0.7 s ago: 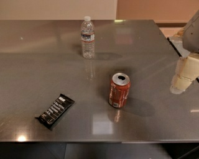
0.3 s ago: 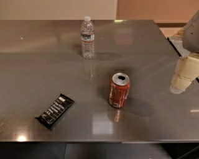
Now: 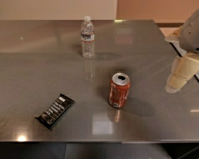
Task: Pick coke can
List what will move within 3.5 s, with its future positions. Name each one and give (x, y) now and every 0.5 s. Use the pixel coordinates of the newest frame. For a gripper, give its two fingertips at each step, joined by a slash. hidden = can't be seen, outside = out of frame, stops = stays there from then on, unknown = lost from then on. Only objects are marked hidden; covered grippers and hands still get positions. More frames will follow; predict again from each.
red coke can: (119, 90) (119, 90) (119, 90) (119, 90) (119, 89) (119, 88) (120, 84) (125, 61)
robot gripper: (169, 91)/(166, 39) (153, 92)/(151, 43) (140, 97)/(140, 50) (132, 101)/(131, 57) (125, 97)/(125, 64) (118, 94)/(119, 72) (117, 89)/(118, 70) (122, 63)/(125, 45)

